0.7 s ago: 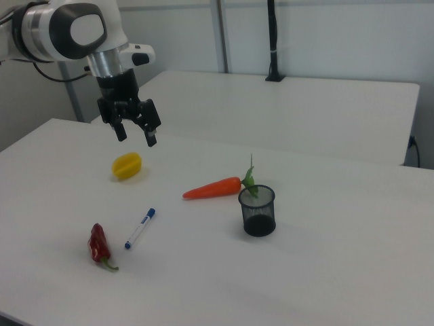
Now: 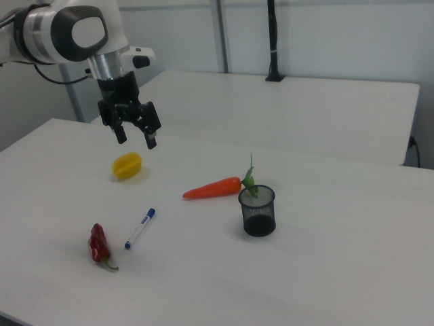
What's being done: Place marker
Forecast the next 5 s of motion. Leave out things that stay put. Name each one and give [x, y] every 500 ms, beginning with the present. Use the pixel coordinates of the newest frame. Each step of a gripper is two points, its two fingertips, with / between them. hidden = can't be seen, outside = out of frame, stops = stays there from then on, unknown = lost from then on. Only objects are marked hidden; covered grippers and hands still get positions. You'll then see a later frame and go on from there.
blue and white marker: [140, 229] [140, 229] [140, 229] [140, 229] [140, 229] [140, 227] [143, 223] [159, 207] [174, 192] [200, 176] [249, 163]
gripper: [153, 147]/[126, 143] [153, 170]/[127, 166] [149, 205]/[123, 201] [157, 220]/[132, 216] [155, 223]/[143, 221] [153, 223]/[147, 222] [153, 217]/[148, 216] [147, 180]/[143, 179] [156, 163]/[152, 162] [218, 174]/[213, 173] [262, 152]/[257, 151]

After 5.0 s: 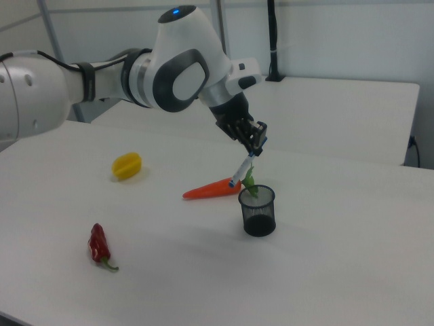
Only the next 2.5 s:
blue and white marker: [248, 162] [261, 170] [266, 179] [263, 188] [260, 198] [258, 203]
gripper: [261, 153]/[255, 151] [277, 151]/[272, 149] [277, 172]/[272, 170] [280, 177]/[264, 170] [269, 168]/[245, 159] [215, 155]/[190, 149]

